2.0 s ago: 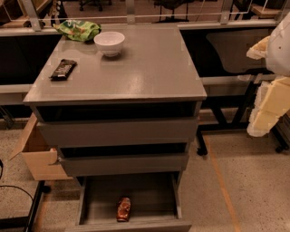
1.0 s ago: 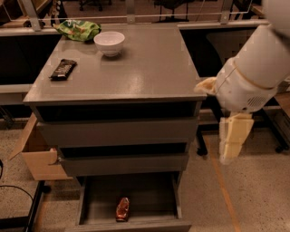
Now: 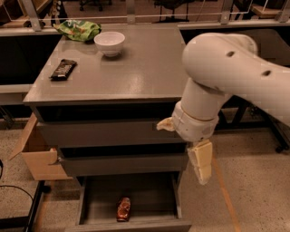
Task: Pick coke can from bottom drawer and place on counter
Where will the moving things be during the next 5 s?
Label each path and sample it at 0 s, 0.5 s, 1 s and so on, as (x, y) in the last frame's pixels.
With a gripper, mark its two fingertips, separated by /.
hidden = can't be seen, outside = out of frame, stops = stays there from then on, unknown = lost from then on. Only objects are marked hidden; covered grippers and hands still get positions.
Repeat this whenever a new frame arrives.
robot gripper: (157, 127)/(203, 184) (141, 147)/(192, 185) (131, 165)/(180, 191) (128, 171)/(178, 195) (119, 184)/(169, 201) (112, 193)/(162, 206) (113, 193)/(162, 206) (109, 196)/(155, 204) (104, 199)/(148, 203) (101, 205)/(143, 207) (101, 206)/(143, 208)

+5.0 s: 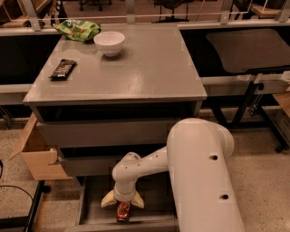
red coke can: (123, 209) (123, 209) (123, 209) (123, 209) (123, 209) (123, 209) (122, 209) (124, 207) (126, 204) (128, 201) (130, 198)
robot gripper: (101, 206)/(143, 208) (102, 209)/(141, 209) (102, 212)/(140, 211) (102, 213)/(138, 212) (105, 213)/(137, 212) (109, 214)/(135, 213) (114, 213)/(130, 212) (116, 210)/(132, 209) (118, 207)/(134, 205) (120, 204)/(135, 202) (122, 202)/(136, 199)

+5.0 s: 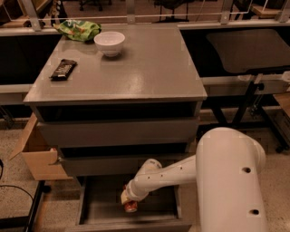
red coke can: (130, 198) (134, 192) (138, 186) (135, 183) (130, 178) (125, 169) (119, 160) (120, 157) (119, 148) (115, 128) (109, 114)
robot gripper: (122, 202)/(136, 199) (127, 197)/(141, 193) (130, 192)/(145, 187) (127, 189)/(142, 183) (122, 184)/(137, 178) (117, 176)/(133, 169) (111, 169)/(127, 160) (112, 166)/(128, 157) (111, 157)/(128, 147) (108, 139)/(126, 126) (101, 127)/(122, 111)

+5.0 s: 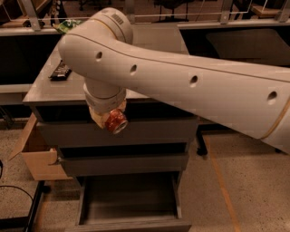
red coke can: (109, 114) (102, 102) (99, 91) (98, 75) (101, 57) (109, 55) (116, 53) (126, 59) (136, 65) (134, 64) (131, 65)
robot gripper: (101, 127)/(122, 111) (95, 118)/(115, 98) (93, 108)/(113, 87) (92, 91)/(112, 71) (94, 72)/(116, 53) (101, 69)/(122, 52) (109, 66)/(128, 50) (118, 71)/(138, 57) (127, 76)/(148, 64) (125, 75)/(146, 64) (122, 76)/(144, 64)

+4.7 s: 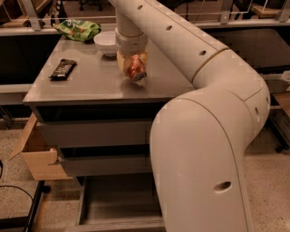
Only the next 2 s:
red coke can: (133, 64) (130, 66) (129, 68) stops
robot gripper: (125, 75)/(145, 63) (120, 76)/(143, 64) (111, 76)/(149, 61) (109, 72)/(161, 56) (123, 62)/(180, 50)

